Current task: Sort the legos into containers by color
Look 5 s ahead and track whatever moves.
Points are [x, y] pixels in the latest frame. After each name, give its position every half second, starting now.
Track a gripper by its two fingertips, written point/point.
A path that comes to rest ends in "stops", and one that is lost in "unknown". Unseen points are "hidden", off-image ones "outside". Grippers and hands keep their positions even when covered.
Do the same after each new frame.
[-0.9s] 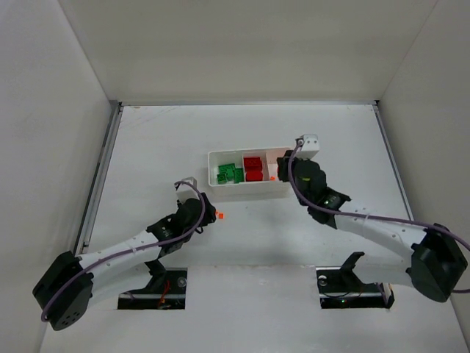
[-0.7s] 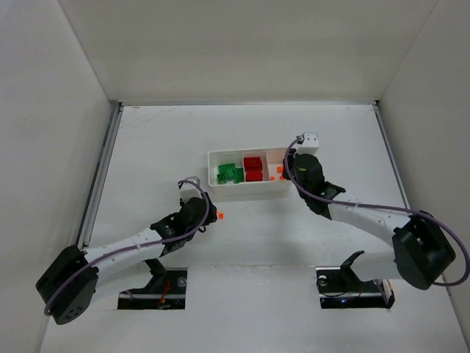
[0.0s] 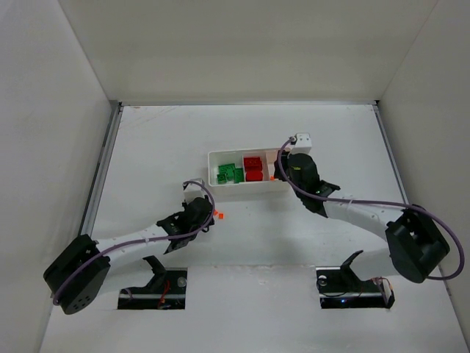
robot's left gripper: [206, 211]/[211, 211] [207, 213]/[214, 213] [210, 212]/[217, 212] [212, 213]/[219, 213] [214, 214]/[223, 214] [215, 211]/[222, 211] [212, 210]/[225, 210] [214, 211]/[226, 211] stops
robot's right gripper: [276, 162]/[287, 162] [267, 164]/[278, 163] [264, 168]/[275, 166] [264, 169]/[275, 167] [262, 171]/[274, 169] [262, 171]/[274, 169] [260, 173]/[272, 170] [260, 173]/[272, 170] [263, 172]/[276, 170] [275, 168]/[289, 166] [275, 168]/[289, 166]

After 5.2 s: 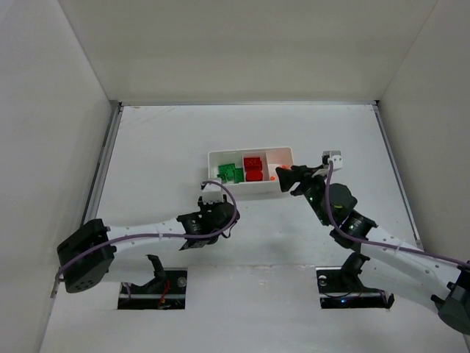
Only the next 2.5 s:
robot's left gripper: [216, 210]/[225, 209] [245, 182]/[254, 182] [271, 163]/[281, 163] [260, 165]/[283, 165] [194, 181]/[221, 177] [175, 206]/[200, 197]
robot's right gripper: [278, 167]/[292, 166] [299, 166]/[312, 168] [302, 168]/[315, 171] [307, 168]/[318, 171] [311, 172]/[321, 175] [306, 180]/[319, 185]

